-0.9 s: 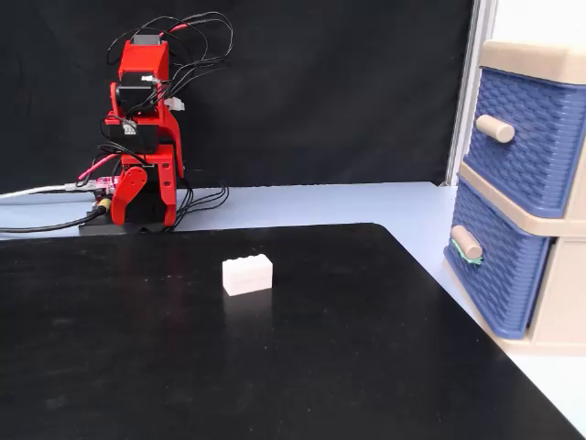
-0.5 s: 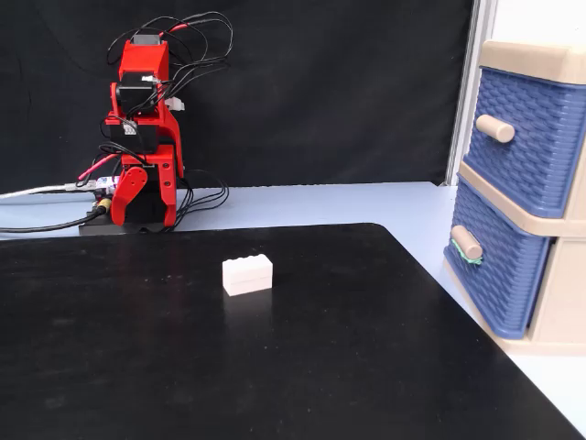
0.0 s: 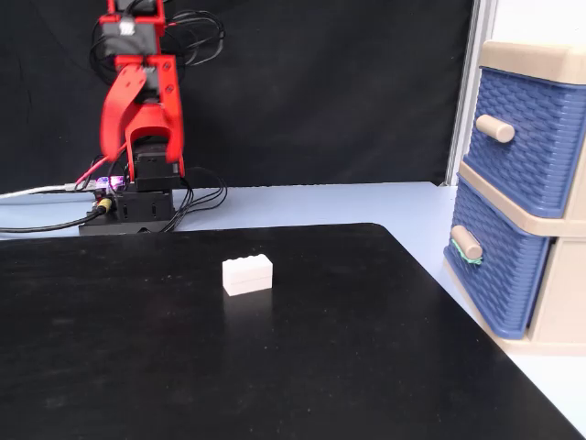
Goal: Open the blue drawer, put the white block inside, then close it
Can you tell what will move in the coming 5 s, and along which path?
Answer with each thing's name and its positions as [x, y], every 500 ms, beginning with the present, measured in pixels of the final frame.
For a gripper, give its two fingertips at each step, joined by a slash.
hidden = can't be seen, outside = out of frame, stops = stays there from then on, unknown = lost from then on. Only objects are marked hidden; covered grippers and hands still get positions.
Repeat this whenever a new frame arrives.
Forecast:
white block: [247, 275] [247, 275] [247, 275] [247, 275] [247, 275] [247, 275] [247, 275] [247, 275] [247, 275] [247, 275] [259, 243]
blue drawer with green-banded handle: [548, 254] [548, 254] [548, 254] [548, 254] [513, 253] [478, 252] [457, 251] stops
red robot gripper: [172, 161]/[110, 160] [269, 178]/[226, 196] [366, 195]/[342, 233] [462, 212]/[459, 269] [426, 217]/[421, 259] [389, 223]/[383, 250] [342, 213]/[329, 237] [285, 199]/[256, 224] [252, 254]/[220, 235] [251, 281]/[223, 258] [261, 242]/[239, 233]

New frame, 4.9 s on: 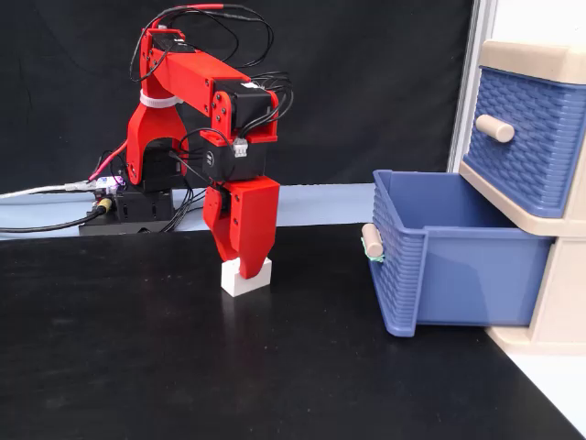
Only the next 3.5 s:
white block: [246, 275] [308, 115] hidden hidden hidden hidden hidden hidden
blue drawer with green-banded handle: [457, 251] [457, 251] [457, 251] [464, 251] [501, 253] [537, 254] [553, 254] [554, 254]
red robot gripper: [248, 278]/[229, 263] [315, 101]/[281, 112] [344, 126]/[297, 140] [377, 152]/[320, 169] [420, 181]/[366, 202] [464, 211]/[412, 235] [336, 160]/[268, 174] [201, 206]/[146, 207]

